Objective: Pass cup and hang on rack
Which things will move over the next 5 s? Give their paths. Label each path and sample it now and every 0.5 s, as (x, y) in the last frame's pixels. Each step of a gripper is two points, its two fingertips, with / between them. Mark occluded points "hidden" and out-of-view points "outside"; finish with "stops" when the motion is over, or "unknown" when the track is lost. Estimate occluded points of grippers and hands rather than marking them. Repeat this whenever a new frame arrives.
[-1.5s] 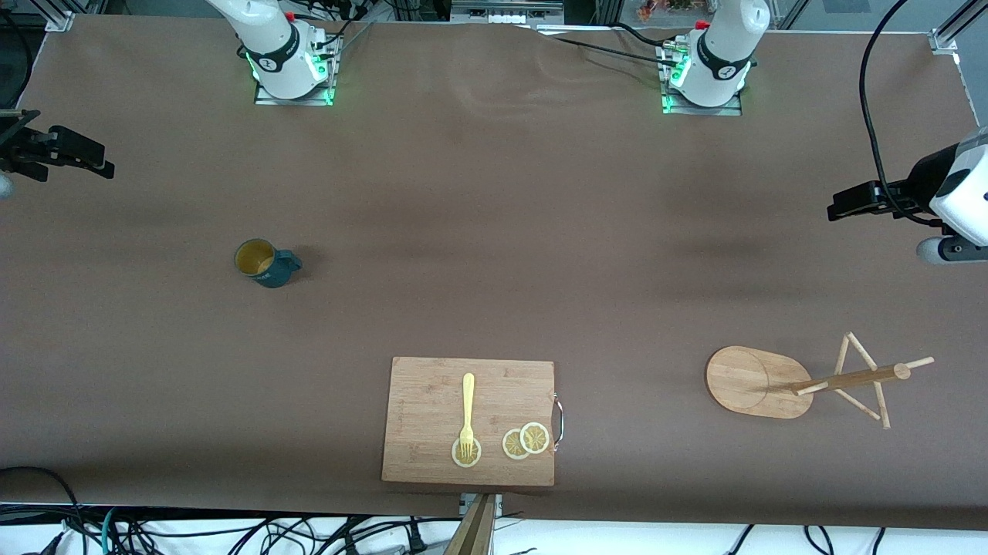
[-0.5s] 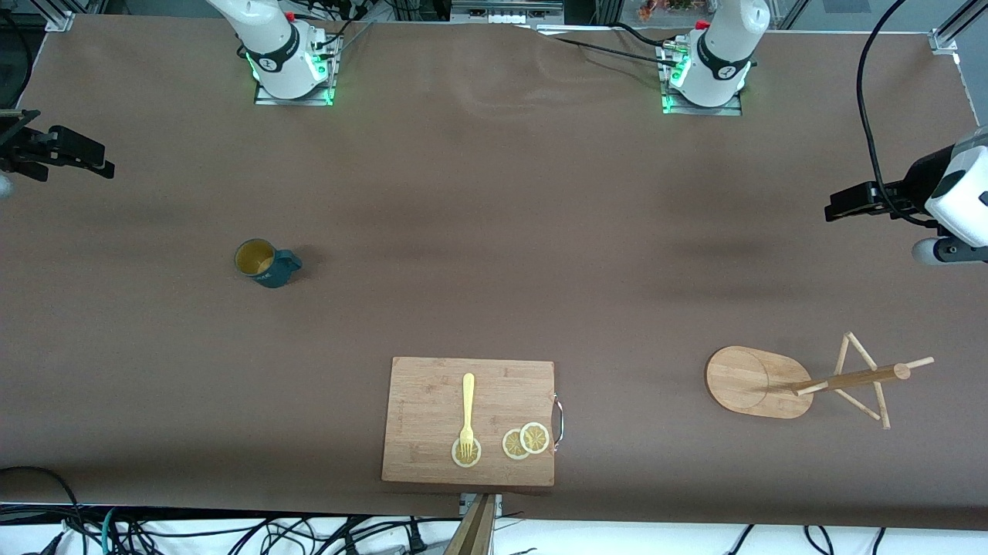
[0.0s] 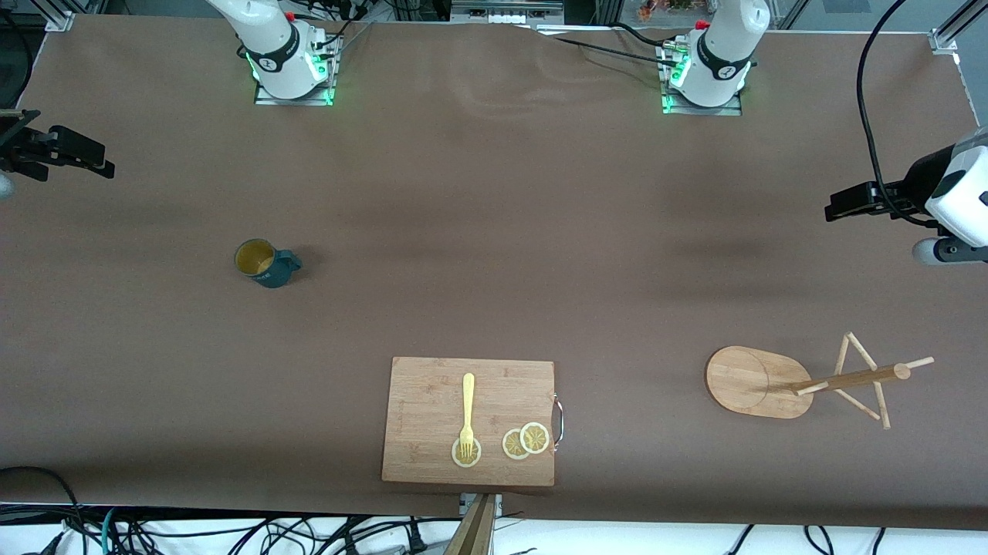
teal mug with yellow interior: (267, 264) (267, 264) (267, 264) (267, 264) (267, 264) (267, 264) (266, 264) (264, 265) (300, 266) (353, 267) (405, 268)
robot's right gripper: (48, 174)/(110, 172) (49, 174)/(110, 172) (50, 175)/(111, 173) (81, 195)/(139, 192) (140, 260)/(190, 258) (187, 263)/(231, 260) (204, 260)/(245, 256) (227, 266)/(238, 265) (232, 268)/(234, 268) (237, 266)/(239, 266) (368, 266)/(370, 266)

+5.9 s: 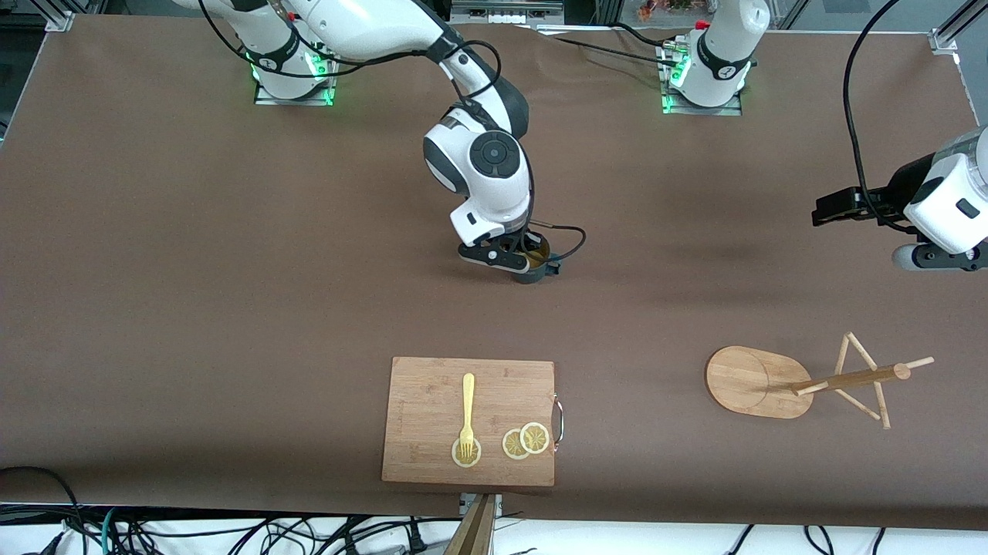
robot's left gripper: (815, 218)/(874, 218) (791, 207)/(845, 218) (746, 186)/(783, 218) (682, 190)/(695, 232) (626, 212)/(633, 255) (593, 232)/(597, 273) (586, 248)/(589, 287) (575, 247)/(576, 286) (561, 242)/(561, 280) (556, 242)/(557, 278) (553, 256)/(553, 265)
robot's right gripper: (509, 253)/(511, 253) (511, 250)/(526, 253) (475, 244)/(519, 256) (312, 225)/(367, 238) (149, 231)/(214, 231) (109, 241)/(167, 233) (101, 213)/(159, 204) (70, 192)/(134, 187) (58, 201)/(122, 196) (58, 201)/(121, 196) (66, 196)/(128, 192)

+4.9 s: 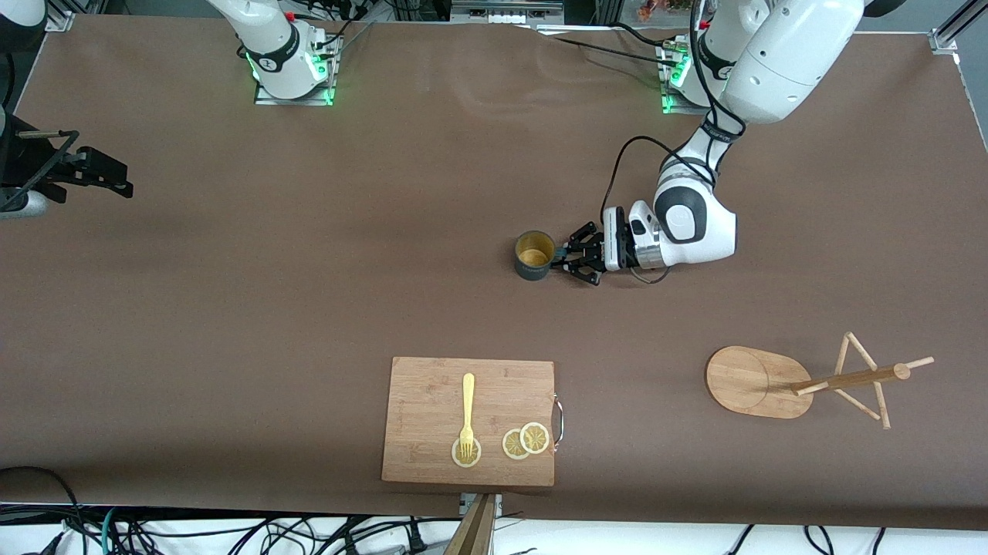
teal mug with yellow interior: (536, 256) (551, 269) (607, 265) (682, 238) (744, 239) (777, 256) (806, 275) (824, 306) (832, 321) (841, 325) (845, 335)
robot's left gripper: (553, 253)/(553, 266) (566, 266)/(566, 275) (618, 256)/(619, 265) (700, 223)/(700, 232) (758, 217)/(757, 224) (797, 230)/(791, 234) (820, 247)/(811, 250) (834, 279)/(824, 282) (839, 298)/(828, 299) (848, 300)/(837, 302) (853, 310)/(841, 311)

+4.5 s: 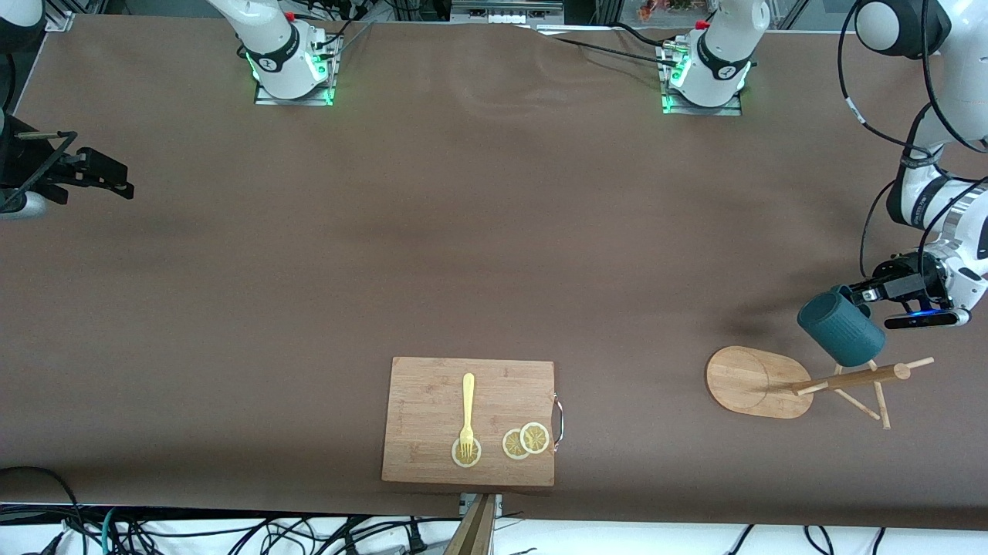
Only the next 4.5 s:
robot's left gripper: (849, 301)/(837, 303) (852, 310)/(841, 312) (857, 313)/(833, 317) (845, 288)/(804, 293) (835, 222)/(811, 231) (846, 189)/(841, 204) (835, 203)/(864, 221) (876, 225)/(928, 245) (898, 224)/(964, 239) (873, 203)/(940, 204)

